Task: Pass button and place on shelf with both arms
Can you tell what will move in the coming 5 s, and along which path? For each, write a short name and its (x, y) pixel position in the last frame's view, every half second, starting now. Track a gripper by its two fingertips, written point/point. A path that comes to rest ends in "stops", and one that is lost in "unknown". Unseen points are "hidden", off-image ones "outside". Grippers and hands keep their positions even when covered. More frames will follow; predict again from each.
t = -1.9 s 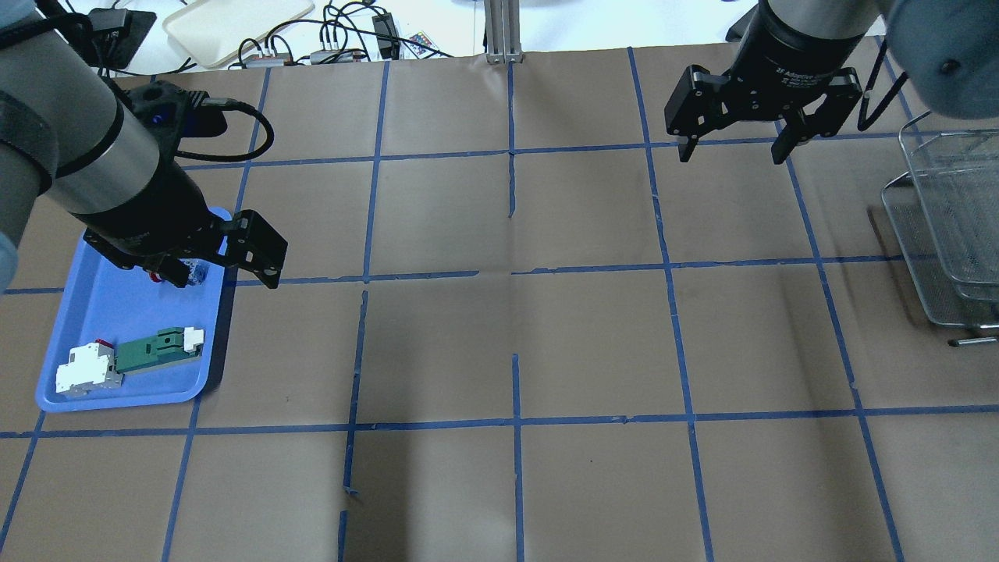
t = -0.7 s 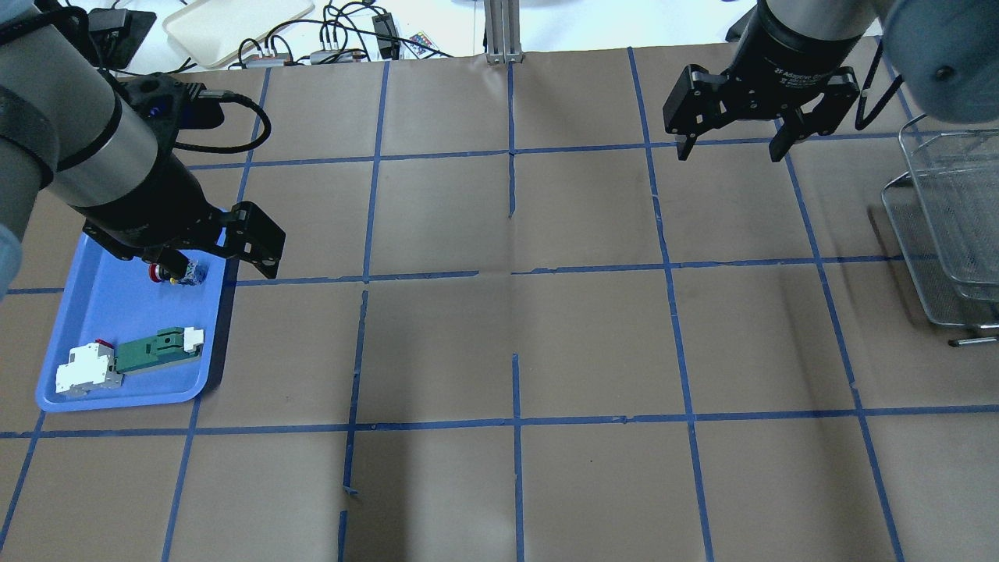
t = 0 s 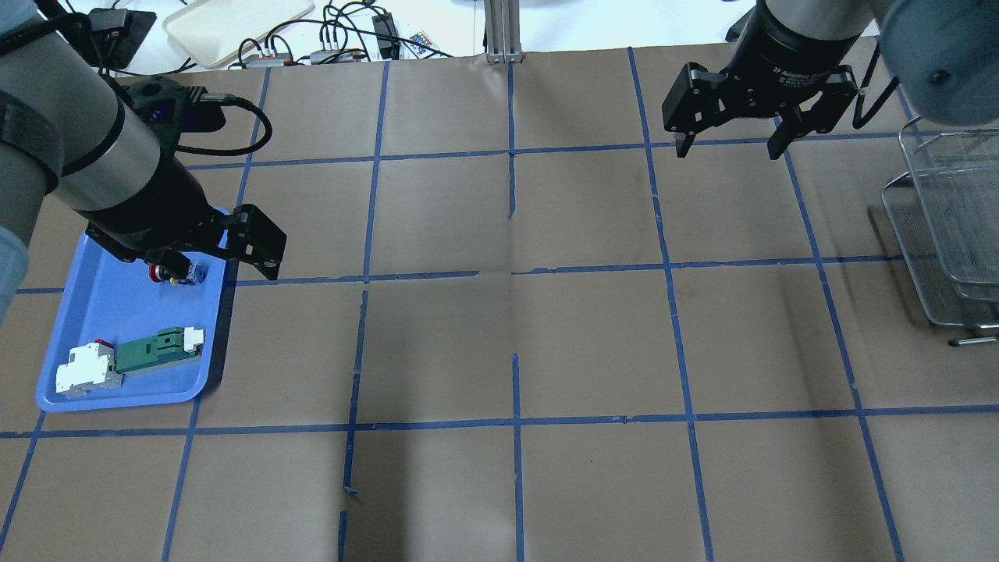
robot's left gripper: (192, 272)/(274, 272) (193, 273)/(275, 273) (190, 274)/(272, 272) (107, 267)/(183, 246) (29, 279)/(90, 233) (10, 262)/(60, 213) (63, 274)/(94, 223) (102, 271)/(119, 219) (128, 272)/(137, 222) (147, 284)/(155, 236) (156, 291)/(164, 244)

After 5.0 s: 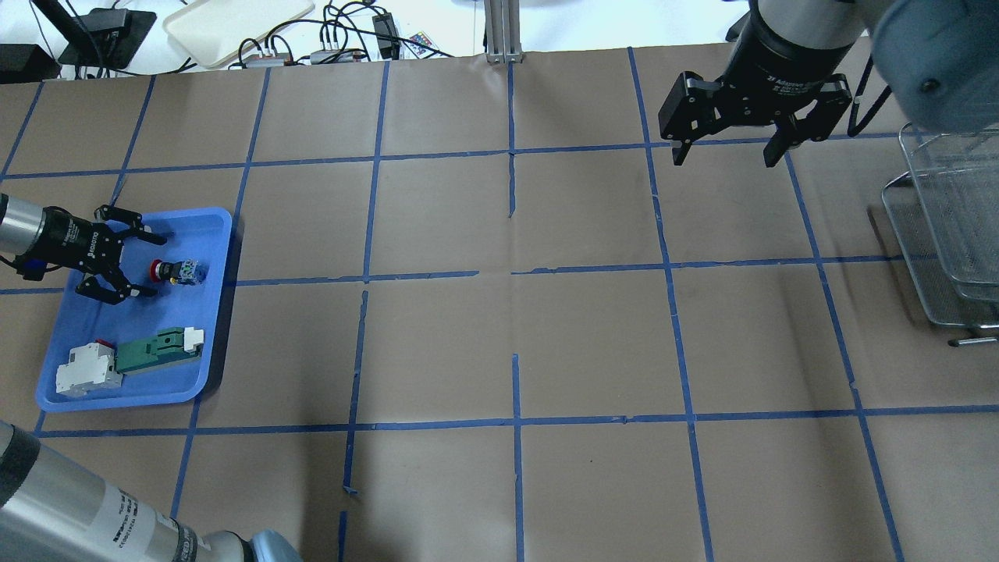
red-capped push button: (178, 272) (178, 272) (174, 273) (216, 231) (267, 179) (373, 154) (481, 149) (537, 149) (558, 150) (578, 151) (581, 148)
robot's left gripper: (156, 291)/(164, 244) (160, 290)/(168, 249) (165, 282)/(169, 261) (155, 259)/(159, 237) (227, 190)/(229, 167) (368, 163)/(368, 138) (475, 166)/(471, 140) (531, 168)/(525, 140) (549, 169)/(541, 140) (557, 174)/(549, 145) (560, 172)/(552, 143)
robot's right gripper: (681, 159)/(765, 160) (686, 159)/(771, 160) (690, 169)/(776, 169) (647, 146)/(726, 147) (642, 153)/(709, 126) (640, 169)/(680, 115) (653, 185)/(652, 114) (636, 186)/(628, 117) (630, 184)/(625, 117) (620, 177)/(620, 110) (612, 181)/(614, 116)

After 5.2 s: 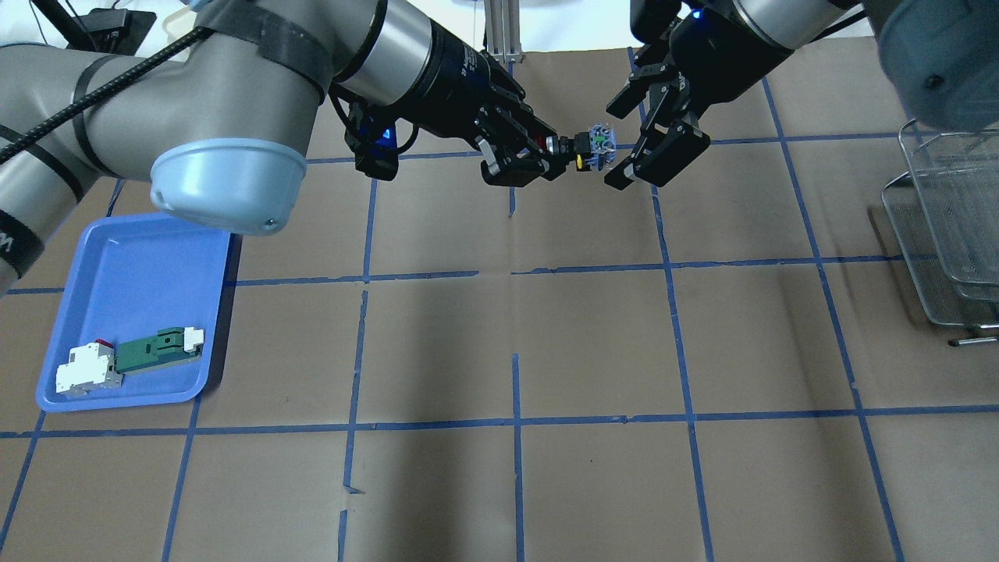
red-capped push button: (582, 147) (583, 147) (583, 147) (581, 147) (579, 147) (645, 150) (782, 162) (945, 178) (980, 194) stops
robot's left gripper: (560, 171)/(552, 142) (561, 171)/(553, 141) (563, 171)/(555, 141) (563, 170)/(554, 140) (562, 180)/(543, 121) (513, 174)/(505, 106) (356, 174)/(373, 106) (246, 202)/(294, 143) (144, 211)/(225, 181) (135, 228)/(223, 213) (146, 217)/(233, 219)
robot's right gripper: (610, 183)/(612, 117) (593, 187)/(596, 121) (588, 184)/(591, 129) (584, 173)/(585, 143) (584, 172)/(584, 142) (632, 179)/(632, 150) (800, 169)/(797, 142) (966, 189)/(960, 162) outside outside (845, 160)/(850, 101)

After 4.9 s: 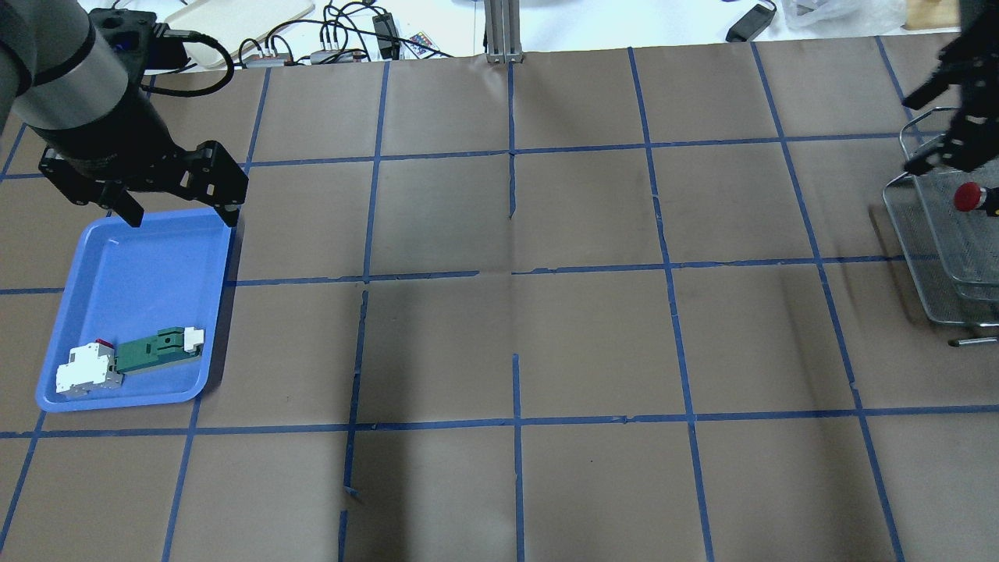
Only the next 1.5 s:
robot's left gripper: (146, 220)/(233, 220) (171, 222)/(254, 223) (175, 230)/(259, 227) (172, 236)/(256, 233)
robot's right gripper: (908, 167)/(908, 105) (658, 190)/(687, 134) (655, 191)/(727, 153) (689, 163)/(770, 146)

